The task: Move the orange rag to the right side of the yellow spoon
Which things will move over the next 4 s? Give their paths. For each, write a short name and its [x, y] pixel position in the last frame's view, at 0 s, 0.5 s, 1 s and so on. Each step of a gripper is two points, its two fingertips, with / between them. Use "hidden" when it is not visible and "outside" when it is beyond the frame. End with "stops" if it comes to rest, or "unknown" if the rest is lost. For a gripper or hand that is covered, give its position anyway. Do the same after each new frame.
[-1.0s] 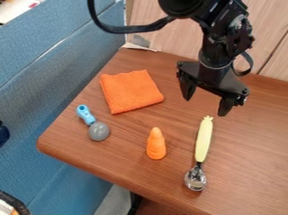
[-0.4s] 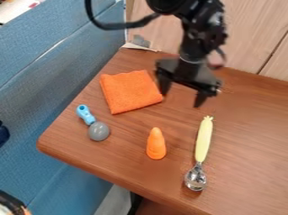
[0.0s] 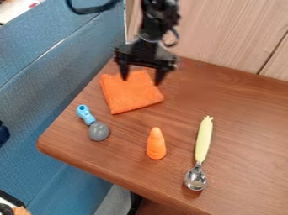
orange rag: [130, 91] [130, 91] [132, 90] [147, 87] [179, 85] [210, 99] [233, 123] [251, 142] [251, 142]
black robot gripper: [125, 80]/[157, 85] [106, 87]/[136, 87] [113, 95]/[141, 93] [130, 92]/[156, 91] [162, 88]/[189, 89] [191, 99]/[220, 103] [211, 119]/[243, 129] [227, 134]/[261, 147] [227, 126]/[262, 139]

